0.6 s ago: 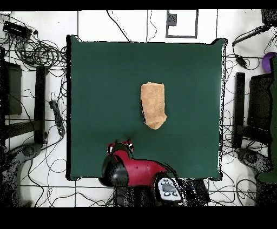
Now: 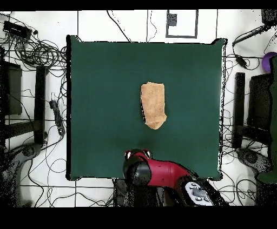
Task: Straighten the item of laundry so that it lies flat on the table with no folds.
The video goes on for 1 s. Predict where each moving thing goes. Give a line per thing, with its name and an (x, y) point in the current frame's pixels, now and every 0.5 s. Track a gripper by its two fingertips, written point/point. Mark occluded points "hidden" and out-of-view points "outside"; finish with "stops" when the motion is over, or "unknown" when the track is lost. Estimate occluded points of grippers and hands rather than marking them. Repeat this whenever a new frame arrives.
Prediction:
gripper: (134, 151)/(143, 150) (138, 150)/(147, 150) (142, 139)/(151, 139)

